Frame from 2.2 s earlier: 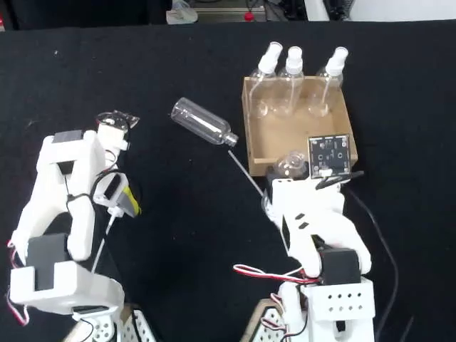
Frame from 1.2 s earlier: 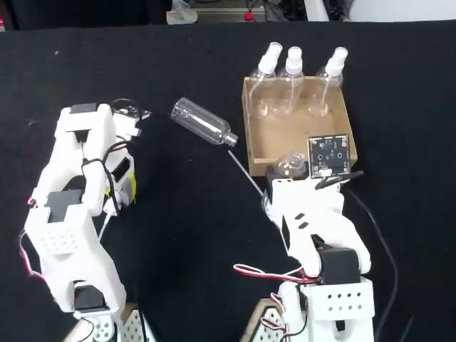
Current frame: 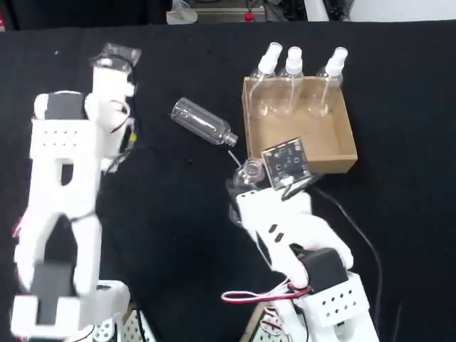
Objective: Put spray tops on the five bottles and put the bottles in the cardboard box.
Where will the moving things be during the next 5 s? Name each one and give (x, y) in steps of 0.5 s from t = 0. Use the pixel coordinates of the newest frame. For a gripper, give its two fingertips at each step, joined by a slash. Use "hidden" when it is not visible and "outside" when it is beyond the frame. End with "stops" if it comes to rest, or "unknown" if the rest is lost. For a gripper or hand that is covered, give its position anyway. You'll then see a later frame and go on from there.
white spray top: (110, 163) (168, 114) (235, 130) (239, 142) (239, 148) (237, 168) (235, 183) (249, 179) (296, 153) (315, 142) (321, 101)
clear plastic bottle: (247, 190) (227, 199) (227, 200) (227, 200) (227, 200) (227, 201) (227, 202) (240, 198) (284, 167) (299, 146) (303, 109)
left gripper: (111, 145)/(130, 148) (168, 90)/(191, 99) (240, 100)/(261, 117) (245, 114)/(264, 129) (245, 123)/(263, 139) (239, 136)/(263, 154) (204, 125)/(245, 139) (101, 123)/(145, 119) (88, 158)/(123, 150) (88, 165)/(123, 158) (85, 159)/(120, 151)
right gripper: (228, 180)/(262, 170) (208, 193)/(244, 176) (208, 195)/(242, 175) (208, 195)/(242, 175) (208, 195)/(242, 175) (208, 196)/(243, 177) (209, 197)/(244, 178) (221, 191)/(256, 177) (264, 154)/(304, 152) (279, 129)/(318, 125) (281, 92)/(323, 90)

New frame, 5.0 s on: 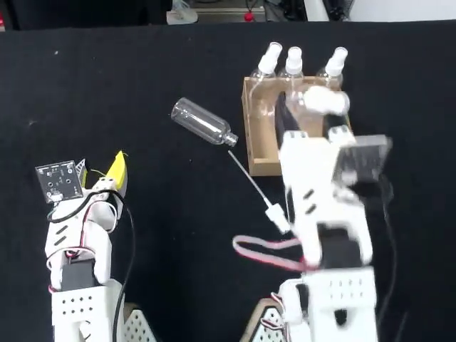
white spray top: (321, 101) (304, 98) (286, 94) (280, 95) (278, 99) (275, 103) (270, 104) stops
clear plastic bottle: (303, 109) (291, 110) (279, 110) (273, 113) (271, 116) (269, 120) (265, 123) (261, 125) stops
right gripper: (281, 92)/(323, 90) (271, 95)/(310, 93) (261, 98)/(297, 95) (256, 100)/(292, 97) (254, 105)/(290, 102) (252, 111)/(288, 106) (249, 112)/(284, 106) (244, 113)/(279, 107) (244, 113)/(279, 107) (244, 113)/(286, 106) (245, 113)/(295, 106)

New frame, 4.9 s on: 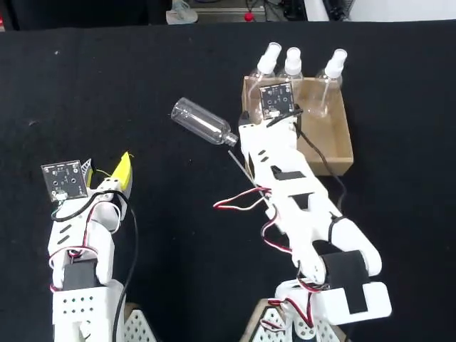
right gripper: (244, 112)/(295, 105) (246, 116)/(297, 109) (247, 129)/(297, 119) (247, 135)/(298, 123) (247, 138)/(294, 126) (240, 143)/(283, 131) (224, 144)/(261, 129) (204, 140)/(236, 122) (188, 137)/(217, 115) (191, 138)/(219, 114) (190, 140)/(216, 114)

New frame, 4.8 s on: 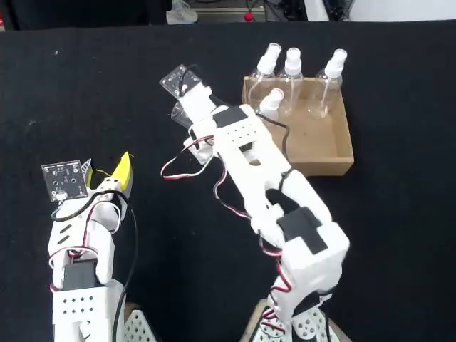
clear plastic bottle: (203, 123) (200, 126) (169, 124) (142, 115) (144, 113) (144, 114) (143, 117) (142, 124) (146, 134) (155, 146) (164, 158)
left gripper: (90, 158)/(127, 152) (90, 158)/(127, 152) (90, 158)/(127, 152) (89, 158)/(125, 152) (75, 161)/(110, 150) (55, 165)/(88, 148) (50, 167)/(83, 148) stops
right gripper: (192, 139)/(219, 114) (187, 141)/(212, 114) (187, 139)/(207, 116) (183, 140)/(203, 119) (166, 142)/(188, 118) (144, 135)/(168, 108) (137, 131)/(163, 105) (138, 138)/(161, 111) (142, 147)/(164, 121) (147, 156)/(169, 132) (152, 165)/(175, 143)

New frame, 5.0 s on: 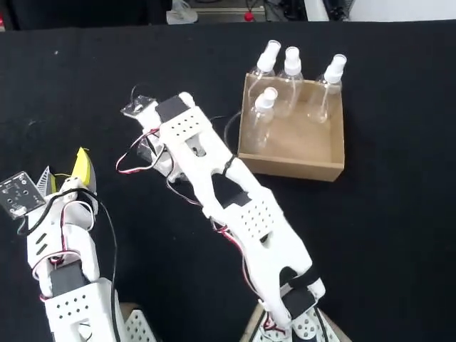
clear plastic bottle: (164, 158) (163, 161) (169, 159) (201, 168) (291, 187) (380, 205) (405, 216) (405, 215) (399, 213) (394, 212) (394, 212)
right gripper: (152, 165)/(175, 143) (151, 167)/(174, 146) (156, 162)/(181, 142) (186, 171)/(213, 151) (277, 188)/(307, 175) (366, 203)/(399, 198) (390, 211)/(422, 206) (389, 207)/(426, 207) (387, 199)/(426, 203) (400, 199)/(435, 206) (425, 203)/(455, 217)

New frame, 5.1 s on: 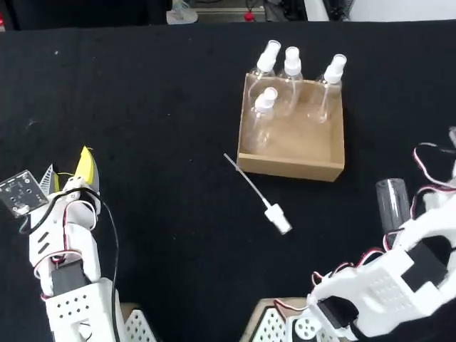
clear plastic bottle: (394, 212) (388, 212) (383, 201) (387, 199) hidden hidden (427, 232) (420, 238) (416, 239) (401, 228) (388, 217)
right gripper: (422, 204)/(453, 218) (408, 219)/(438, 236) (400, 202)/(431, 220) (406, 163)/(438, 181) (408, 168)/(440, 186) (425, 191)/(452, 213) (445, 189)/(454, 217) outside (442, 230)/(452, 261) (420, 215)/(434, 243) (403, 197)/(420, 224)

